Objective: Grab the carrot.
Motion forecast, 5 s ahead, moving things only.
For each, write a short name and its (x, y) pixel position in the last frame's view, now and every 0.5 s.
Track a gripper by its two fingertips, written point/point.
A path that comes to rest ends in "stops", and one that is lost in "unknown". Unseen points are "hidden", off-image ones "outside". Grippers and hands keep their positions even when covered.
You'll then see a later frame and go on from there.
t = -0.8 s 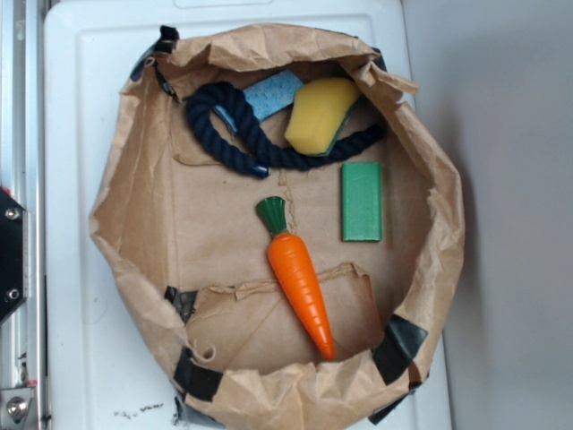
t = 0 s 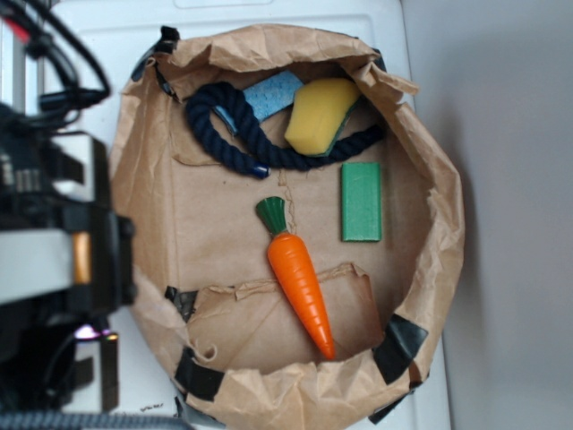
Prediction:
orange toy carrot: (297, 276) (297, 276) (297, 276) (297, 276) (297, 276) hidden hidden hidden (254, 248) (248, 268) (242, 288)
black robot gripper: (88, 168)/(98, 369) (192, 161)/(138, 340) (264, 165)/(176, 321) (287, 186)/(212, 318) (309, 206)/(249, 315) (312, 220)/(259, 314) (315, 234)/(269, 313) (318, 248)/(279, 312) (287, 233)/(255, 285) (269, 243)/(243, 297) (267, 262)/(244, 321)

